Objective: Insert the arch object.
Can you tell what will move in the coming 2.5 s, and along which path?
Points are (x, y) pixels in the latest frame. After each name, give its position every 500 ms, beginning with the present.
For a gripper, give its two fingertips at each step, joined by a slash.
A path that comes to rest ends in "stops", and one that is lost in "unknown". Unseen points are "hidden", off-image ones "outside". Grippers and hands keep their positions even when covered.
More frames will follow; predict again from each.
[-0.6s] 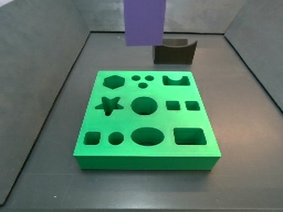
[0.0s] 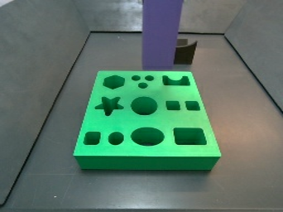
purple arch block: (161, 26) (170, 39) (183, 47) (183, 46) (181, 49) (186, 54)
robot gripper: (143, 4)/(182, 4) (153, 25)/(192, 25) (166, 34)/(205, 35) (167, 33)/(206, 34) (165, 36)/(203, 37) (170, 42)/(207, 43)

